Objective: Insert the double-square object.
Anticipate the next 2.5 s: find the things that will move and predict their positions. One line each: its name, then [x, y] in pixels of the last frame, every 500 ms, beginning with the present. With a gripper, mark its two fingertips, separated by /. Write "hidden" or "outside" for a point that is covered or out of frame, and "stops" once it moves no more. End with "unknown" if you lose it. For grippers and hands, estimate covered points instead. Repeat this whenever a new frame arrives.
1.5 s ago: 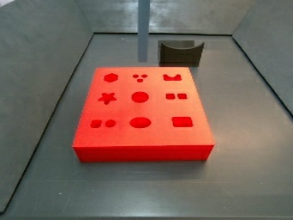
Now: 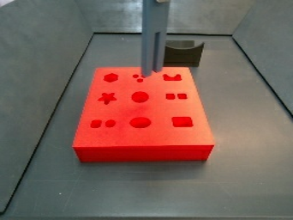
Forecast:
blue double-square peg: [154, 29] [170, 35] [180, 39] [187, 48] [185, 55] [185, 68]
gripper: outside [181, 10]/[167, 3] [184, 19]/[178, 11] [191, 36]/[187, 27] [187, 44]/[184, 35] [190, 57]/[187, 47]

